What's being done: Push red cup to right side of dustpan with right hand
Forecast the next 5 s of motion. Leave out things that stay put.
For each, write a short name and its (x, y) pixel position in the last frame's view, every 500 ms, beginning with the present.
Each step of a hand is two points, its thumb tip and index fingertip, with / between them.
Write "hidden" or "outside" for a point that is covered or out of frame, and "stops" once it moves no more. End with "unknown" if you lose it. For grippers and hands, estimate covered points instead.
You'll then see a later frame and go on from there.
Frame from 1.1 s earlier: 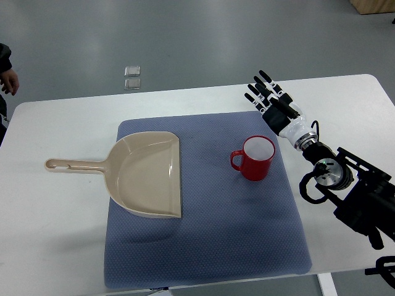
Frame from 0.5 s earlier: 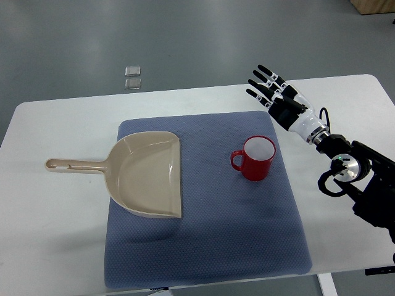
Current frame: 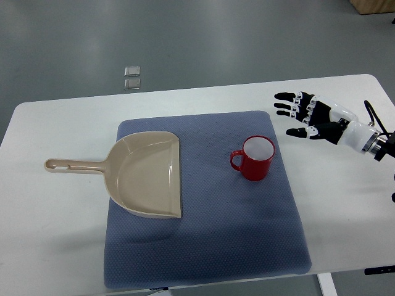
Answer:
red cup: (256, 158) (256, 158) (256, 158) (254, 159) (253, 159) (242, 161) (226, 163) (208, 168) (204, 170) (203, 172) (202, 173)
right robot hand: (287, 132)/(275, 96) (272, 164)/(262, 126) (260, 166)/(254, 128) (251, 168)/(246, 131) (242, 170)/(239, 133) (229, 172)/(227, 135) (213, 175)/(211, 138) (197, 178)/(196, 141) (191, 181)/(190, 144) (190, 184)/(188, 146) (187, 187)/(186, 149)

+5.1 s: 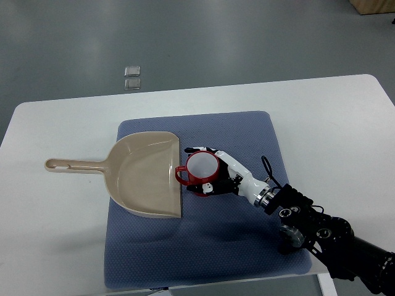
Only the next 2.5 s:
right robot hand: (187, 188)/(185, 150) (185, 184)/(183, 146) (187, 169)/(187, 132) (212, 143)/(218, 111) (237, 117)/(249, 89) (263, 90)/(280, 67)

